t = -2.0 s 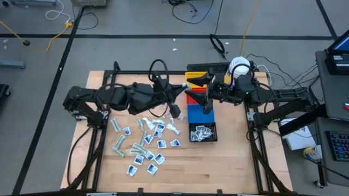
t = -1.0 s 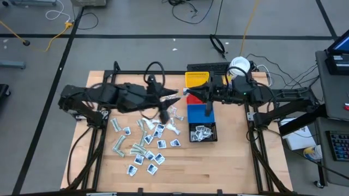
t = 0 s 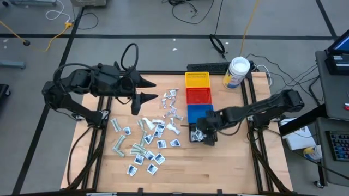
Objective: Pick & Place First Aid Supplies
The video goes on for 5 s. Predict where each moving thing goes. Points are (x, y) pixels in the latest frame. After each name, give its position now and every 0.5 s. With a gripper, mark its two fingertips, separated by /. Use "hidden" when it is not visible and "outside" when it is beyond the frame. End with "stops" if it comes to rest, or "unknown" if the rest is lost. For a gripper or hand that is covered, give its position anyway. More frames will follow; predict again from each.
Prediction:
blue and white wipe packet: (127, 131) (127, 131) (127, 131) (127, 131) (127, 131) (127, 131) (127, 131) (128, 129) (135, 118) (142, 107) (157, 96)
robot's left gripper: (156, 85)/(158, 95) (156, 86)/(157, 96) (155, 86)/(157, 96) (156, 85)/(158, 95) (144, 97)/(147, 104) (126, 112)/(133, 116) (122, 124)/(130, 125) (123, 135)/(131, 133) (131, 132)/(131, 132) (145, 116)/(145, 116) (154, 89)/(154, 89)
robot's right gripper: (202, 131)/(202, 131) (202, 135)/(202, 131) (186, 132)/(187, 123) (174, 103)/(174, 92) (174, 100)/(175, 89) (174, 100)/(175, 89) (174, 102)/(175, 90) (177, 106)/(176, 94) (180, 102)/(179, 89) (179, 97)/(180, 85) (174, 94)/(176, 84)

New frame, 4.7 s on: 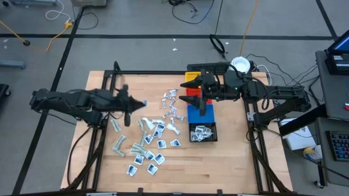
blue and white wipe packet: (145, 103) (165, 92) (176, 87) (182, 95) hidden hidden hidden hidden hidden hidden hidden
robot's left gripper: (147, 104)/(147, 105) (166, 88)/(166, 88) (179, 89)/(179, 89) (166, 97)/(166, 102) (157, 95)/(157, 103) (157, 96)/(157, 104) (153, 101)/(154, 108) (133, 128)/(137, 132) (127, 152)/(134, 155) (130, 166)/(137, 169) (130, 172)/(136, 175)
robot's right gripper: (179, 97)/(180, 86) (173, 91)/(175, 81) (174, 90)/(174, 86) (186, 99)/(186, 99) (204, 106)/(204, 106) (201, 115)/(201, 115) (200, 116)/(201, 111) (199, 119)/(200, 109) (193, 113)/(194, 102) (192, 110)/(194, 99) (193, 110)/(194, 99)

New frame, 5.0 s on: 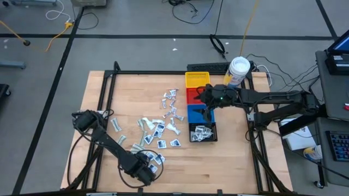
blue and white wipe packet: hidden hidden (138, 150) (141, 100) (163, 85) (176, 89) (189, 94) (197, 100) (198, 109) (198, 117) (197, 118)
robot's left gripper: (130, 172)/(136, 175) (133, 171)/(133, 171) (142, 142)/(142, 142) (145, 101)/(145, 101) (168, 88)/(168, 88) (175, 89)/(175, 89) (163, 92)/(163, 94) (149, 95)/(149, 100) (149, 94)/(150, 98) (149, 94)/(150, 98) (142, 110)/(144, 113)
robot's right gripper: (193, 110)/(194, 99) (190, 106)/(191, 95) (191, 109)/(191, 98) (192, 97)/(192, 86) (174, 85)/(175, 75) (170, 86)/(170, 80) (180, 90)/(180, 90) (201, 102)/(201, 102) (199, 111)/(199, 111) (197, 117)/(197, 112) (185, 108)/(187, 100)

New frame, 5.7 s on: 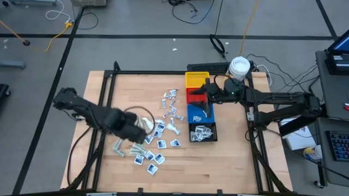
blue and white wipe packet: (139, 160) (139, 160) hidden hidden hidden (135, 95) (154, 88) (170, 93) stops
robot's left gripper: (126, 135)/(132, 137) (133, 152)/(142, 154) (136, 160)/(143, 162) (135, 158)/(136, 158) (136, 128)/(136, 128) (134, 93)/(134, 93) (159, 93)/(159, 93) (171, 98)/(171, 98) (171, 94)/(171, 94) stops
robot's right gripper: (189, 102)/(189, 94) (189, 103)/(189, 95) (189, 103)/(189, 95) (191, 102)/(190, 93) (192, 101)/(192, 92) (188, 92)/(189, 84) (176, 89)/(176, 81) (177, 95)/(175, 86) (173, 98)/(172, 94) (172, 98)/(172, 98) (173, 98)/(171, 95)

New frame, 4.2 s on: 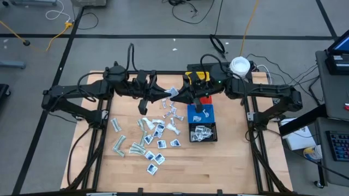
blue and white wipe packet: (172, 93) (171, 93) (171, 93) (170, 95) (168, 96) (168, 97) (168, 97) (178, 101) (191, 105) (197, 109) (201, 112)
robot's left gripper: (171, 94)/(171, 94) (172, 95)/(172, 95) (172, 94)/(172, 94) (167, 97)/(167, 97) (166, 98)/(166, 98) (166, 99)/(166, 99) (168, 100)/(168, 100) (168, 99)/(168, 99) (165, 100)/(163, 105) stops
robot's right gripper: (171, 99)/(171, 98) (172, 98)/(172, 97) (173, 99)/(172, 95) (173, 95)/(172, 91) (177, 99)/(175, 95) (174, 96)/(172, 92) (173, 96)/(171, 93) (171, 96)/(171, 96) (191, 105)/(191, 105) (200, 109)/(200, 109) (201, 112)/(201, 112)

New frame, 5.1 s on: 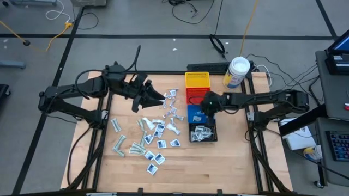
blue and white wipe packet: (149, 156) (149, 156) (149, 156) (149, 156) (149, 156) hidden hidden hidden hidden (152, 144) (148, 109)
robot's left gripper: (165, 99)/(163, 104) (164, 102)/(162, 107) (164, 100)/(163, 105) (157, 113)/(155, 120) (142, 126)/(137, 133) (144, 143)/(138, 149) (150, 154)/(145, 160) (150, 154)/(146, 160) (148, 156)/(148, 156) (150, 146)/(150, 146) (148, 113)/(148, 113)
robot's right gripper: (201, 112)/(201, 111) (193, 111)/(193, 104) (186, 98)/(187, 90) (181, 92)/(182, 84) (181, 96)/(182, 88) (181, 105)/(182, 96) stops

